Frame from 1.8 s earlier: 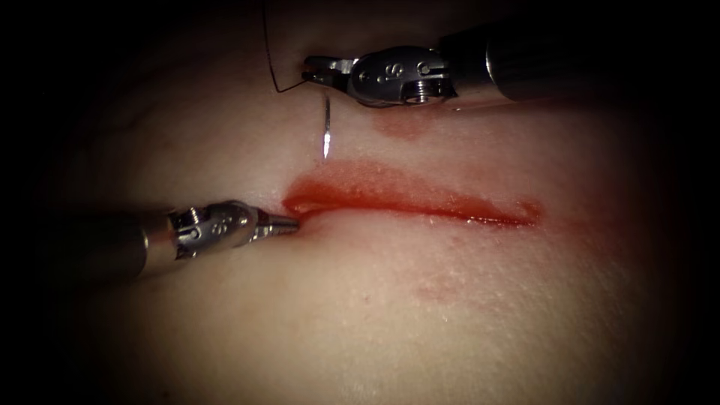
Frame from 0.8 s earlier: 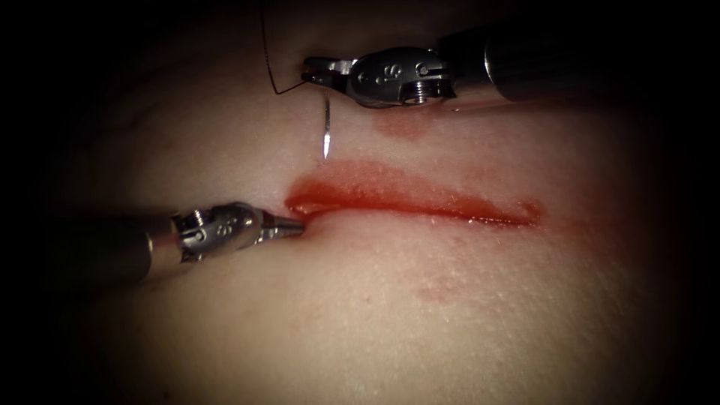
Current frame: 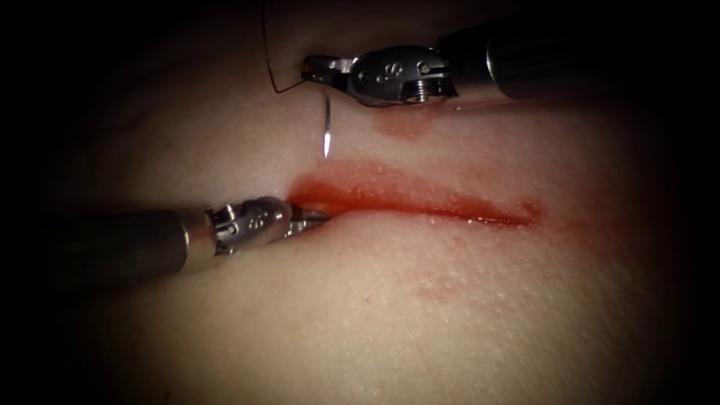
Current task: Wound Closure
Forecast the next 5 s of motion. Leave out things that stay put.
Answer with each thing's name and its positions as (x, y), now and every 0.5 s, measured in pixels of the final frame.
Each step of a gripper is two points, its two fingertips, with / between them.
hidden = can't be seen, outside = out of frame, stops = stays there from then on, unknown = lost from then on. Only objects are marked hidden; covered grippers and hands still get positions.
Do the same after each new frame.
curved suture needle: (325, 109) (326, 111) (324, 115) (320, 121) (315, 124) (310, 127) (308, 129) (309, 128) (309, 131) (309, 134) (309, 140)
black suture thread: (269, 61) (269, 62) (263, 68) (256, 77) (252, 87) (248, 97) (246, 104) (246, 104) stops
left gripper: (330, 215)/(326, 222) (325, 223)/(321, 230) (321, 228)/(318, 235) stops
right gripper: (306, 60)/(303, 74) (306, 61)/(303, 75) (303, 69)/(300, 83) (298, 80)/(295, 94) (291, 87)/(289, 101) (284, 94)/(284, 108) (281, 99)/(281, 112) (284, 98)/(283, 112) (285, 102)/(283, 115) (283, 107)/(282, 119) (282, 114)/(281, 127)

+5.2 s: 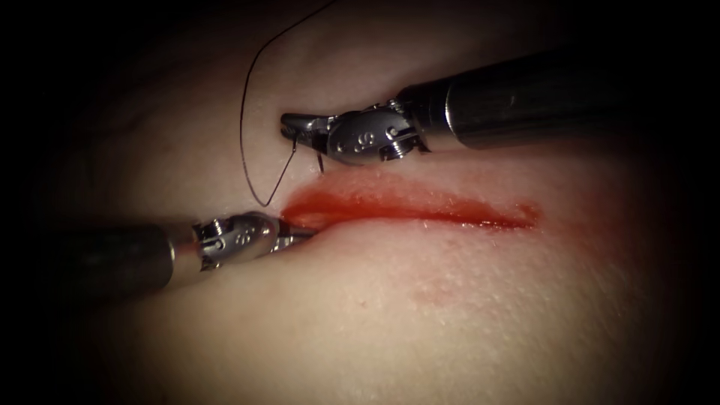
curved suture needle: (309, 143) (309, 156) (313, 154) (316, 151) (318, 146) (317, 144) (316, 143) (316, 147) (317, 153) (317, 158) (316, 168)
black suture thread: (243, 110) (240, 117) (243, 107) (249, 99) (254, 89) (251, 71) (254, 64) (256, 60) (258, 53) stops
right gripper: (282, 117)/(281, 130) (282, 134)/(281, 146) (289, 127)/(287, 141) (294, 117)/(291, 132) (297, 105)/(293, 119) (295, 100)/(291, 114) (295, 102)/(290, 115) (295, 105)/(291, 119) (297, 111)/(293, 124) (299, 113)/(293, 127) (299, 122)/(293, 138)

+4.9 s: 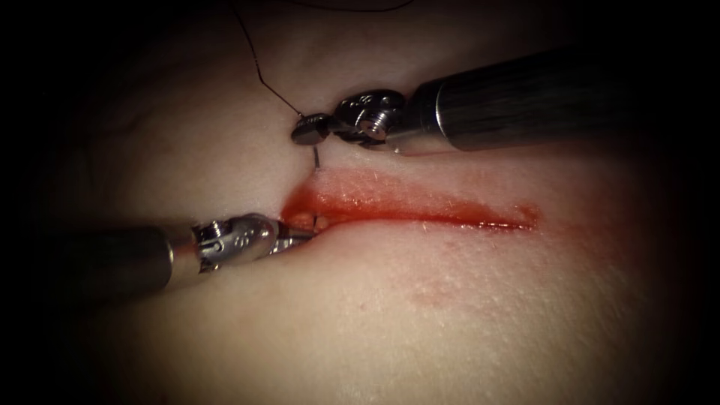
curved suture needle: (316, 168) (314, 170) (312, 173) (312, 177) (313, 186) (312, 199) (311, 206) (309, 211) (308, 211) (312, 200) (313, 199)
black suture thread: (254, 52) (254, 51) (237, 58) (247, 56) (255, 56) (258, 59) (260, 61) (259, 63) (259, 63) (292, 54) (257, 57)
right gripper: (299, 121)/(292, 137) (300, 125)/(294, 142) (292, 131)/(285, 150) (294, 133)/(287, 150) (297, 141)/(290, 157) (298, 155)/(292, 170) (299, 164)/(291, 180) (298, 168)/(288, 187) (297, 169)/(287, 189) (304, 158)/(297, 185) (316, 119)/(308, 151)

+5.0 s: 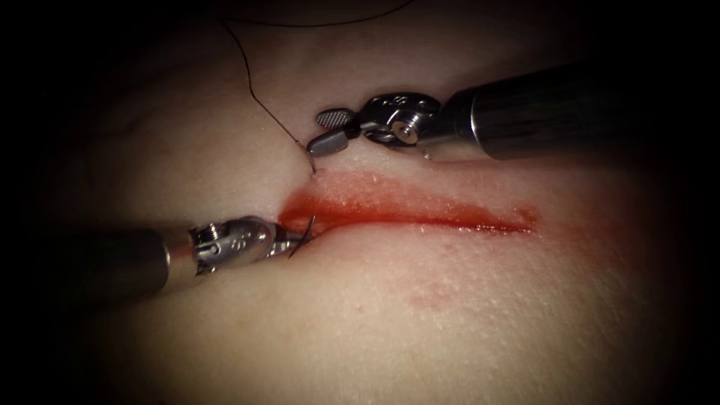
curved suture needle: (313, 199) (313, 199) (314, 198) (316, 195) (317, 191) (319, 188) (324, 181) stops
black suture thread: (257, 57) (257, 57) (258, 56) (264, 53) (268, 52) (271, 50) (286, 46) (285, 46) (285, 47) (289, 46) (295, 45)
left gripper: (313, 236)/(311, 243) (306, 235)/(303, 245) (294, 225)/(297, 250) (297, 224)/(303, 250) (309, 219)/(314, 242) (314, 208)/(320, 237) (317, 206)/(326, 233) (320, 217)/(324, 242) (325, 212)/(330, 233) (331, 209)/(335, 228) (336, 210)/(338, 227)
right gripper: (316, 119)/(308, 151) (325, 121)/(317, 153) (331, 126)/(324, 159) (332, 128)/(325, 162) (333, 132)/(326, 165) stops

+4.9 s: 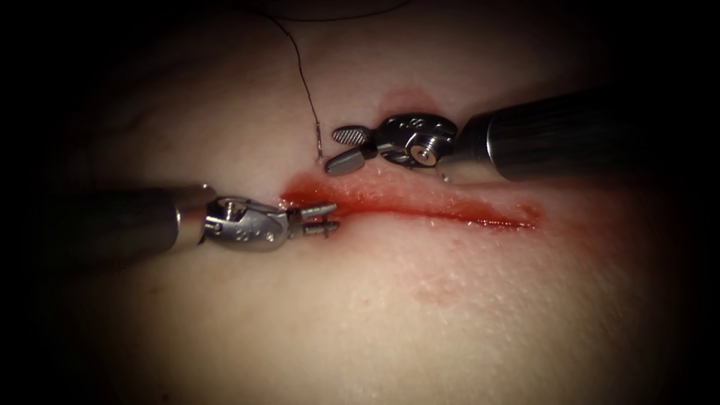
curved suture needle: (323, 181) (322, 187) (321, 192) (316, 197) (312, 208) (307, 226) (296, 236) (291, 220) (292, 186) (298, 150) (297, 109)
black suture thread: (295, 45) (295, 47) (293, 52) (284, 65) (278, 77) (278, 84) (281, 89) (297, 91) (324, 88) (334, 99) (335, 107)
left gripper: (336, 208)/(339, 226) (334, 217)/(334, 232) (326, 222)/(326, 236) (311, 223)/(309, 237) (299, 232)/(297, 245) (290, 252)/(288, 264) (279, 263)/(278, 276) (281, 251)/(279, 265) (289, 222)/(288, 237) (295, 187)/(295, 202) (294, 150)/(294, 166)

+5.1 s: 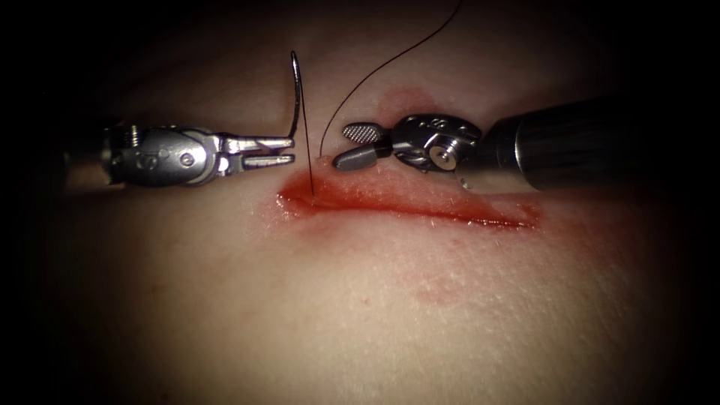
curved suture needle: (297, 101) (289, 99) (295, 152) (309, 164) (310, 167) stops
left gripper: (294, 143)/(294, 159) (294, 141)/(294, 156) (299, 200)/(299, 214) (312, 214)/(312, 227) (313, 218)/(313, 231) stops
right gripper: (341, 132)/(333, 164) (342, 134)/(333, 168) (348, 143)/(340, 177) (334, 146)/(328, 180) (323, 141)/(318, 173) (314, 139)/(309, 171) (305, 139)/(299, 171) (299, 138)/(293, 169) (292, 138)/(285, 169) (295, 143)/(288, 174) (294, 148)/(288, 179)

